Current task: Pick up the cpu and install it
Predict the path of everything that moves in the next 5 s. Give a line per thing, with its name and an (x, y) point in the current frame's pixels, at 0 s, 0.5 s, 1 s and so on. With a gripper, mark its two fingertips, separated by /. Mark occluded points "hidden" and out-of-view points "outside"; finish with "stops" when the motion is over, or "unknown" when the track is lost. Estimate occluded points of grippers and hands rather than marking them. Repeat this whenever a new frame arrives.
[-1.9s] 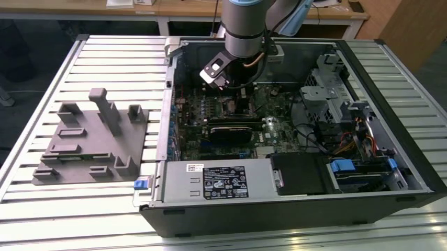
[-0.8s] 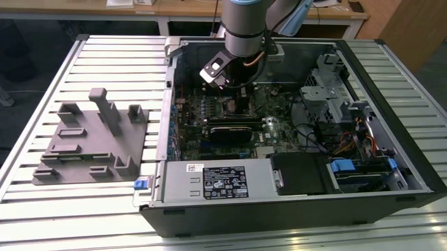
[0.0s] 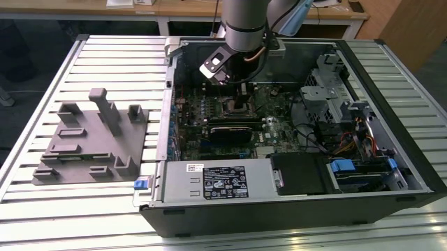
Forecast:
gripper: (239, 110)/(237, 101) (238, 107)/(238, 104) (238, 105)/(238, 104) (238, 104)/(238, 104) (238, 103)/(238, 103) (238, 103)/(238, 102) (239, 102)/(239, 102) stops

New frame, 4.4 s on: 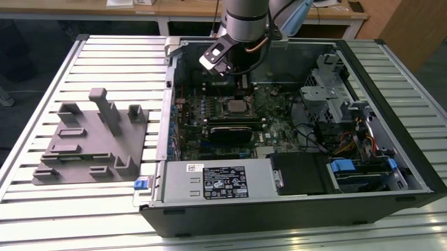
gripper: (239, 100)/(239, 100) (239, 99)/(239, 99) (239, 96)/(239, 95) (240, 93)/(240, 92) (240, 93)/(240, 93) (240, 94)/(240, 94) (240, 93)/(240, 93) (241, 90)/(241, 90) (242, 90)/(242, 90) (244, 89)/(244, 89) (245, 86)/(245, 86)

